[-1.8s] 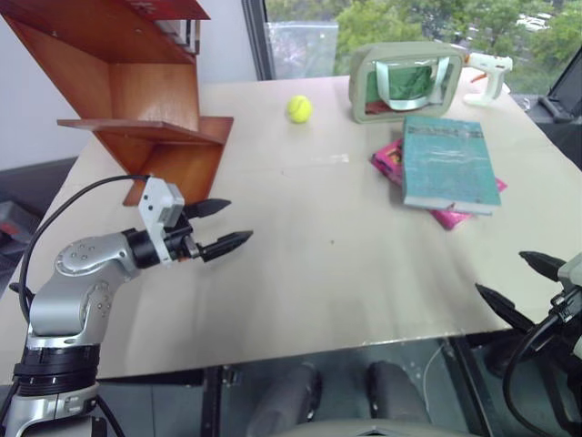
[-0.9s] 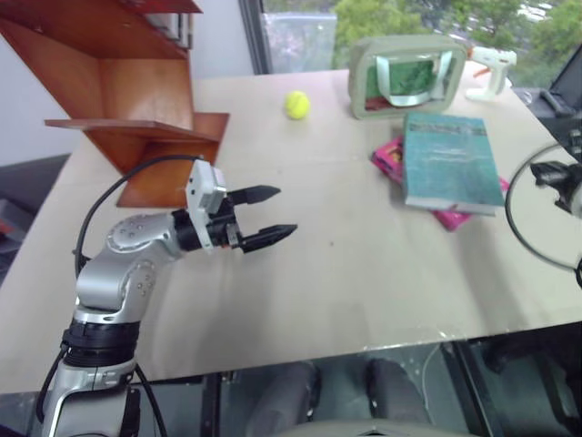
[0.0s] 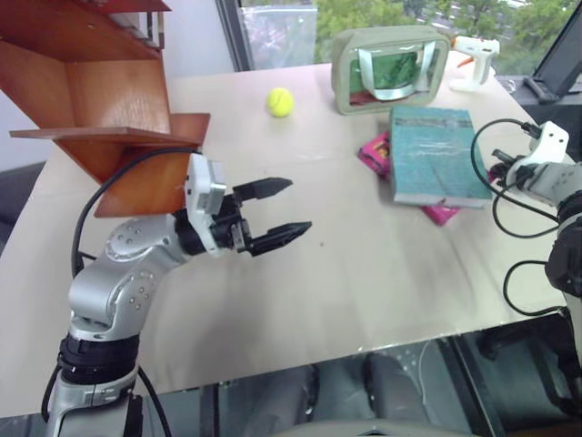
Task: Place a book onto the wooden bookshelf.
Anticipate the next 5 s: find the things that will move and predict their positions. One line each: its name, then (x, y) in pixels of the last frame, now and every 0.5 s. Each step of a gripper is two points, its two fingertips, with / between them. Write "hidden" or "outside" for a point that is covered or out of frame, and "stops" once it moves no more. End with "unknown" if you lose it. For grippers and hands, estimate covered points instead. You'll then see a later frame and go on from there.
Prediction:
teal book: (436, 155) (407, 153) (405, 155) (402, 156) (404, 158) (407, 160) (403, 158) (409, 158) (409, 158) (416, 154) (426, 150)
pink book: (427, 170) (403, 168) (400, 168) (396, 168) (399, 169) (402, 170) (398, 169) (403, 169) stops
left gripper: (293, 182)/(312, 223) (290, 185)/(311, 225) (292, 183)/(313, 222) (292, 181)/(314, 220) (290, 182)/(312, 220) (288, 183)/(311, 220) (286, 178)/(309, 215) (280, 182)/(304, 217) (282, 180)/(306, 216) stops
right gripper: (488, 171)/(494, 151) (458, 175)/(471, 158) (453, 170)/(463, 161) (432, 151)/(441, 148) (451, 152)/(458, 149) (469, 153)/(474, 150) (391, 152)/(403, 149) (365, 214)/(375, 207) (424, 213)/(436, 208) (422, 208)/(434, 205) (443, 207)/(454, 203)

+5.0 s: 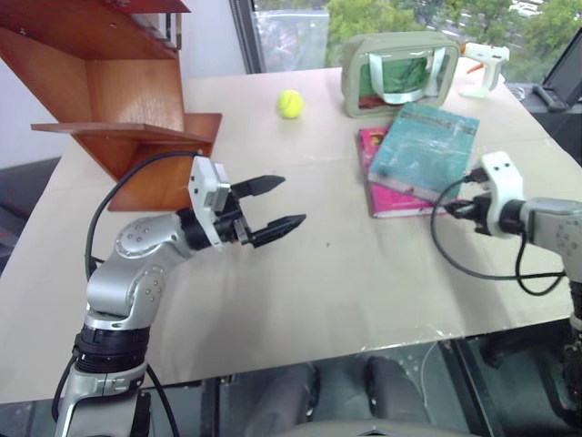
teal book: (426, 150) (420, 150) (415, 149) (422, 153) (433, 168) (431, 165) (420, 172) (411, 176) (408, 179) (405, 191) (406, 198)
pink book: (406, 168) (401, 168) (395, 168) (397, 169) (397, 168) stops
left gripper: (286, 178)/(306, 215) (284, 178)/(305, 214) (282, 178)/(304, 213) (281, 178)/(305, 213) (289, 176)/(310, 212) (290, 178)/(312, 213) (285, 179)/(309, 214) (282, 179)/(306, 214) (282, 181)/(306, 216) (282, 192)/(305, 226) (288, 210)/(308, 238)
right gripper: (443, 207)/(454, 203) (405, 186)/(415, 180) (366, 166)/(376, 158) (366, 169)/(371, 159) (384, 153)/(379, 137) (484, 142)/(490, 138) (456, 144)/(462, 140) (447, 146)/(453, 142) (448, 149)/(454, 145) (427, 147)/(433, 142) (426, 152)/(447, 137)

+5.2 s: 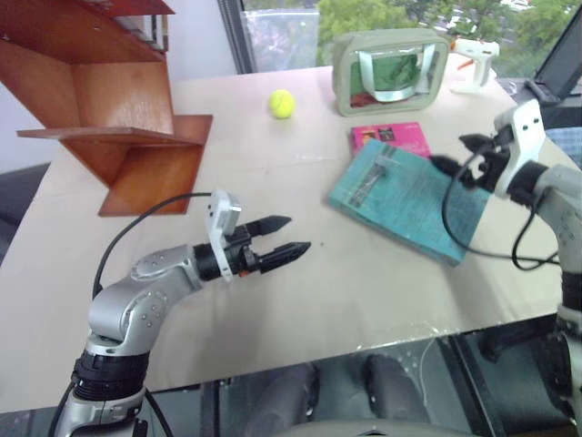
teal book: (407, 198) (417, 203) (430, 207) (425, 209) (439, 199) (436, 201) (431, 189) (411, 174) (402, 176) stops
pink book: (395, 168) (406, 174) (419, 177) (414, 184) (421, 176) (419, 176) (420, 175) (419, 174) stops
left gripper: (292, 219)/(311, 243) (366, 233)/(360, 239) (387, 213)/(376, 223) (376, 205)/(367, 218) (398, 182)/(387, 195) (389, 187)/(379, 199) (379, 175)/(372, 185) (358, 162)/(354, 172) (356, 166)/(351, 176) (382, 180)/(373, 193) (382, 176)/(375, 186)
right gripper: (428, 157)/(458, 137) (429, 285)/(465, 243) (432, 283)/(473, 242) (432, 267)/(479, 229) (442, 201)/(494, 181) (426, 223)/(472, 195) (427, 221)/(474, 193) (422, 233)/(466, 200) (423, 240)/(468, 207) (420, 247)/(464, 210) (410, 244)/(452, 202)

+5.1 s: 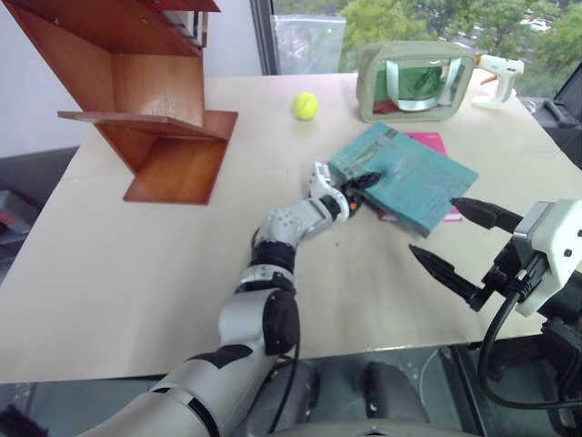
teal book: (403, 176) (401, 155) (398, 128) (395, 102) (371, 117) (341, 123) (315, 116) (302, 80) (239, 54) (170, 76) (128, 100)
pink book: (416, 175) (416, 175) (417, 174) (417, 174) (413, 173) (408, 172) (408, 171) (405, 171) (401, 170) stops
left gripper: (382, 175)/(376, 185) (377, 161)/(370, 167) (370, 143)/(363, 144) (364, 126)/(356, 122) (329, 142)/(322, 135) (291, 147)/(286, 136) (261, 141)/(257, 128) (238, 106)/(232, 86) (178, 79)/(172, 59) (120, 95)/(116, 72) (86, 118)/(81, 82)
right gripper: (408, 244)/(450, 200) (406, 239)/(447, 194) (405, 233)/(445, 187) (405, 227)/(443, 181) (393, 215)/(426, 167) (380, 210)/(408, 161) (375, 205)/(401, 157) (373, 200)/(401, 153) (369, 198)/(394, 151) (371, 193)/(395, 143) (374, 191)/(400, 137)

